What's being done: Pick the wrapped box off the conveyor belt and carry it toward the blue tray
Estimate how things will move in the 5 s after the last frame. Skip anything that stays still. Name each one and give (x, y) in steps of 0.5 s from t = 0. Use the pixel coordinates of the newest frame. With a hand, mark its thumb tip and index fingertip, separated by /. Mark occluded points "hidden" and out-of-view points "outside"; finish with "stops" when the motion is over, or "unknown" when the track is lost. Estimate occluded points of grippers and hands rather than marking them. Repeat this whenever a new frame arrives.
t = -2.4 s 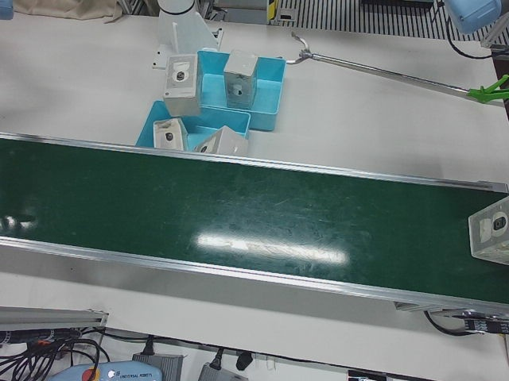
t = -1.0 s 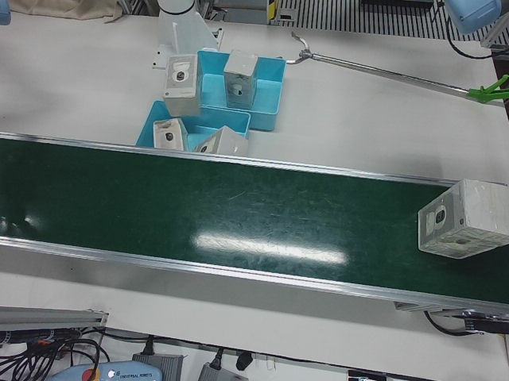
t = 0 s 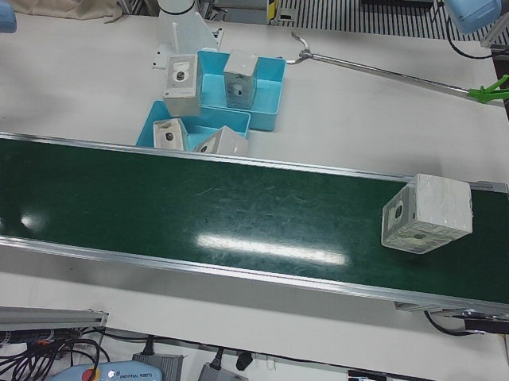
plastic-wrapped white box: (425, 214) (409, 213) (397, 211) (370, 208) (347, 205) (326, 203) (308, 201) (290, 199) (272, 196) (251, 194) (230, 192)

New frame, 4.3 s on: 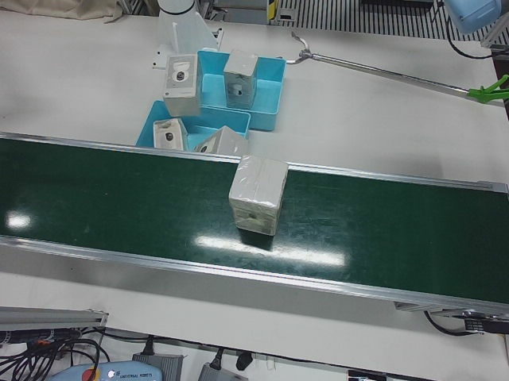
plastic-wrapped white box: (258, 194) (237, 192) (215, 191) (198, 189) (181, 187) (162, 184) (141, 182) (120, 180) (104, 177) (87, 175) (71, 174)
black and white robot hand: outside outside outside outside (29, 94)/(14, 184) (33, 95)/(16, 186) (38, 96)/(20, 188) (44, 97)/(24, 190) (56, 104)/(35, 196) (61, 123)/(45, 203) (64, 143)/(54, 211)

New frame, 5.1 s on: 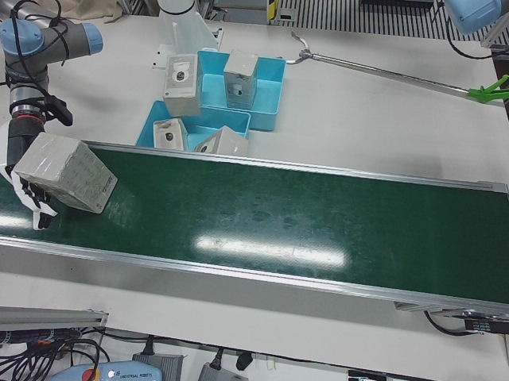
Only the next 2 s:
plastic-wrapped white box: (67, 173) (67, 161) (88, 134) (114, 104) (130, 85)
black and white robot hand: (65, 148)/(56, 214) (72, 145)/(72, 191) (91, 122)/(91, 161) (113, 93)/(112, 129) (127, 75)/(125, 110)

